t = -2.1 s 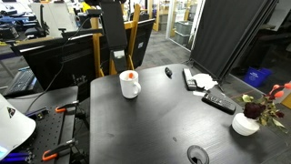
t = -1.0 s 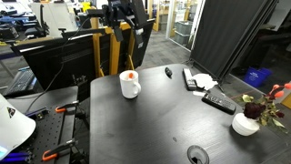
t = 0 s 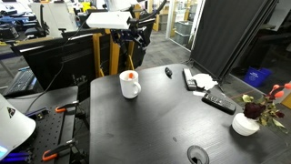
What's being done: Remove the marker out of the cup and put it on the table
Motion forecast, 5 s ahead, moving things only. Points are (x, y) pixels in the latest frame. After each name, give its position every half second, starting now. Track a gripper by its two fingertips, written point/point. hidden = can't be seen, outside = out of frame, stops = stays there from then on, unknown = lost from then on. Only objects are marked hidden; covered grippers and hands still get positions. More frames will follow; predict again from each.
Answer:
gripper: (144, 54)/(126, 52) (137, 63)/(120, 60) (132, 65)/(116, 61) (133, 64)/(116, 61) (129, 68)/(120, 66) (131, 71)/(122, 70) (132, 75)/(124, 74) (133, 76)/(126, 75) (135, 78)/(128, 76) stops

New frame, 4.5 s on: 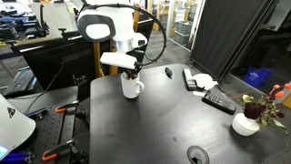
orange and white marker: (130, 84) (130, 83) (130, 71) (132, 57) (138, 56) (142, 74) (149, 93) (158, 107) (162, 114) (164, 120) (164, 122)
gripper: (134, 78)/(130, 78) (134, 77)/(130, 76) (133, 66)/(129, 66) (133, 44)/(130, 45) (141, 42)/(138, 42) (148, 63)/(144, 62) (156, 85)/(153, 83) (166, 101)/(164, 98) (170, 110)/(167, 107) (172, 111)/(165, 103) (175, 98)/(163, 86)

